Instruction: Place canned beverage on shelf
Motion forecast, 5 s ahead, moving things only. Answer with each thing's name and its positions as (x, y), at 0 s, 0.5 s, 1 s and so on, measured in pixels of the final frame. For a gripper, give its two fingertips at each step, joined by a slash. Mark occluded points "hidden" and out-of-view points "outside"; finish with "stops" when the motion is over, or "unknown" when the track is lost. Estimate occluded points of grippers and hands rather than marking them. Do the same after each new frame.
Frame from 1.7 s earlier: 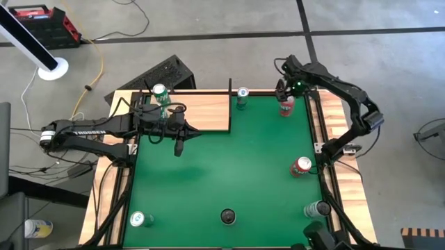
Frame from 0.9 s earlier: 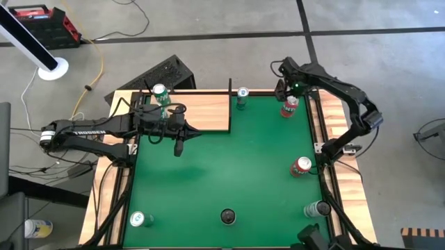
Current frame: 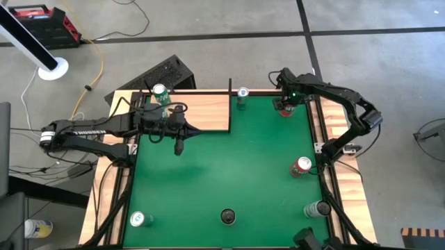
red soda can: (287, 106) (285, 106) (283, 105) (251, 90) (228, 92) (212, 104) (206, 113) (212, 114) stops
robot's left gripper: (202, 132)/(202, 132) (202, 132)/(202, 132) (202, 133)/(202, 133) (190, 138)/(190, 138) (178, 138)/(178, 138) (178, 140)/(178, 140) (184, 136)/(184, 136) (192, 135)/(192, 135) (193, 135)/(193, 135) (193, 134)/(193, 134) (202, 129)/(202, 129)
robot's right gripper: (281, 108)/(296, 105) (281, 107)/(294, 104) (278, 105)/(291, 102) (256, 87)/(269, 83) (203, 99)/(215, 92) (196, 109)/(206, 102) (203, 115)/(211, 106) (210, 117)/(217, 107) (210, 117)/(217, 106) (205, 112)/(214, 101) (217, 98)/(227, 85)

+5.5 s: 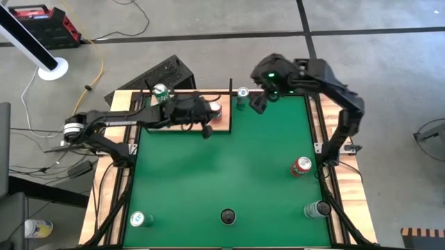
red soda can: (215, 113) (215, 113) (215, 113) (215, 112) (214, 111) (214, 111) (214, 111) (211, 107) (209, 104) stops
robot's left gripper: (220, 112)/(220, 112) (226, 111)/(226, 111) (221, 106)/(221, 106) (219, 104)/(219, 104) (224, 106)/(224, 106) (223, 109)/(223, 109) (222, 109)/(222, 109) (217, 107)/(217, 107) (220, 103)/(220, 103) (219, 92)/(219, 92) (218, 95)/(218, 95)
robot's right gripper: (247, 96)/(258, 81) (256, 95)/(267, 79) (257, 91)/(268, 75) (257, 91)/(268, 75) (260, 87)/(271, 72) (254, 90)/(264, 75) (247, 96)/(255, 84) (248, 110)/(256, 99) (246, 111)/(254, 100) stops

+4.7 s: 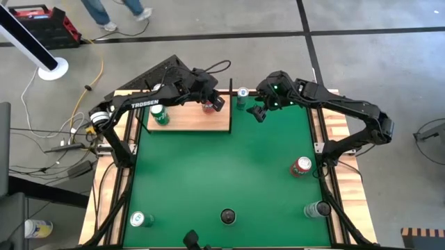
red soda can: (208, 103) (207, 103) (204, 102) (201, 101) (192, 103) (190, 103) (190, 103) (189, 103) (188, 101) stops
robot's left gripper: (221, 93)/(221, 93) (217, 95)/(217, 95) (211, 97)/(211, 97) (207, 96)/(207, 96) (200, 95)/(200, 95) (207, 102)/(207, 102) (201, 100)/(201, 100) (196, 101)/(196, 101) (194, 104)/(194, 104) (192, 101)/(192, 101) (189, 99)/(189, 99)

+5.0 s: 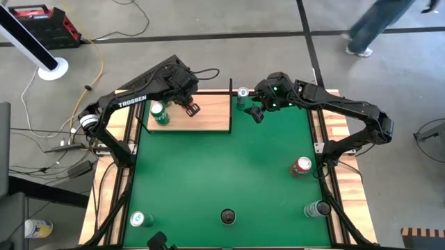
robot's left gripper: (189, 99)/(189, 99) (188, 98)/(188, 98) (201, 97)/(201, 97) (197, 93)/(197, 93) (193, 93)/(193, 93) (193, 92)/(193, 92) (190, 90)/(190, 90) (190, 90)/(190, 90) (193, 91)/(193, 91) (196, 94)/(196, 94) (189, 103)/(189, 103)
robot's right gripper: (243, 111)/(251, 101) (243, 111)/(251, 101) (243, 111)/(251, 101) (243, 111)/(251, 101) (242, 110)/(251, 100) (243, 110)/(251, 100) (242, 110)/(251, 100) (242, 111)/(250, 101) (242, 110)/(251, 101) (244, 100)/(255, 92) (238, 91)/(250, 84)

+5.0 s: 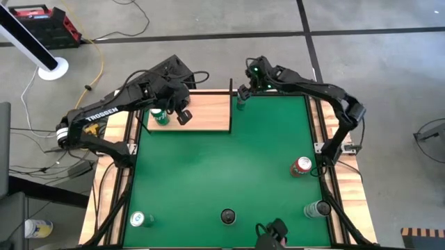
slim silver can: (242, 98) (242, 98) (242, 98) (242, 98) (242, 98) (243, 97) (243, 67) (214, 88) (206, 103) (209, 106) (209, 106)
robot's left gripper: (189, 103)/(189, 103) (185, 107)/(185, 107) (186, 105)/(186, 105) (187, 105)/(187, 105) (187, 105)/(187, 105) (186, 104)/(186, 104) (186, 105)/(186, 105) (179, 100)/(179, 100) stops
robot's right gripper: (238, 91)/(250, 84) (238, 93)/(248, 85) (239, 94)/(249, 86) (236, 93)/(246, 85) (236, 98)/(246, 89) (239, 95)/(248, 89) (240, 66)/(250, 60) (209, 87)/(216, 78) (202, 103)/(207, 94) (204, 105)/(209, 96) (202, 108)/(209, 97)

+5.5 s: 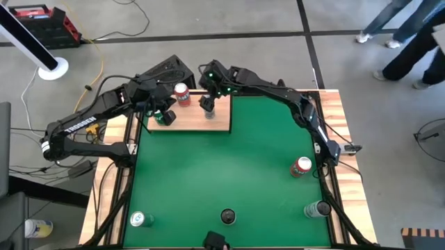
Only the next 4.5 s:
robot's left gripper: (177, 100)/(177, 100) (180, 99)/(180, 99) (181, 94)/(181, 94) (180, 85)/(180, 85) (182, 88)/(182, 88) (197, 105)/(197, 105) (214, 109)/(214, 109) (214, 105)/(214, 105) (211, 100)/(211, 100) (216, 105)/(216, 105)
robot's right gripper: (199, 101)/(206, 90) (207, 90)/(214, 78) (215, 100)/(221, 88) (209, 103)/(213, 93) (212, 101)/(216, 92) (226, 100)/(233, 91) (230, 102)/(238, 94) (232, 97)/(241, 90) stops

